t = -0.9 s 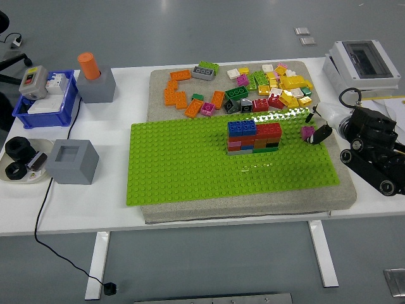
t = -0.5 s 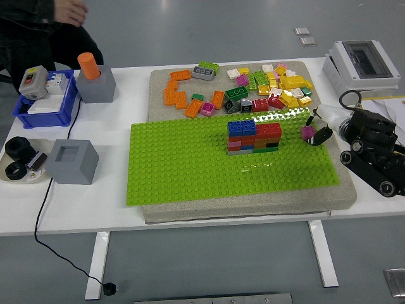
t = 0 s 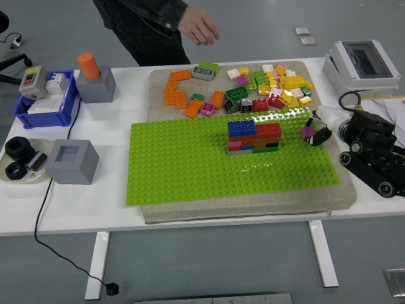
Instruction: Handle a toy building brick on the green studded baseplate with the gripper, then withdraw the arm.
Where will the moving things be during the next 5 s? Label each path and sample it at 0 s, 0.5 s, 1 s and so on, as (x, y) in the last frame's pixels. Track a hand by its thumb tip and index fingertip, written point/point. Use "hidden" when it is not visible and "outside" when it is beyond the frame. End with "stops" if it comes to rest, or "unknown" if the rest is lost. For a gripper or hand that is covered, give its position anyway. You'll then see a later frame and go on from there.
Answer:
pink toy brick: (308, 132) (309, 132) (305, 117) (290, 110) (271, 118) (265, 123) stops
pink toy brick: (242, 81) (242, 81) (258, 30) (292, 62) (306, 122) (309, 133) hidden hidden hidden hidden hidden
white and black robot hand: (305, 140)/(307, 126) (305, 139)/(308, 126) (304, 125)/(303, 111) (289, 118)/(287, 103) (271, 126)/(268, 111) (265, 130)/(262, 116) (262, 131)/(259, 117) stops
human hand on the left: (209, 30)/(218, 38) (239, 78)/(247, 83) (250, 24)/(255, 32) (255, 15)/(249, 30) (228, 14)/(220, 22) (184, 15)/(179, 24) (75, 15)/(78, 19) outside outside outside outside
human hand on the right: outside outside (270, 19)/(275, 31) (292, 55)/(294, 68) (308, 114)/(308, 124) (279, 53)/(285, 55) (177, 45)/(182, 46) outside outside outside outside

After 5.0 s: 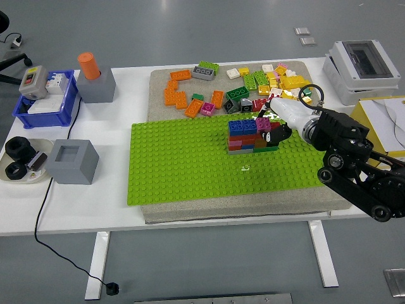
white and black robot hand: (262, 132)/(259, 118) (260, 133)/(256, 116) (256, 133)/(255, 111) (254, 136)/(257, 110) (254, 142)/(260, 118) (254, 143)/(262, 122) (253, 143)/(262, 123) (253, 143)/(262, 124) (254, 138)/(264, 121) (256, 122)/(267, 103) (299, 113)/(310, 95)

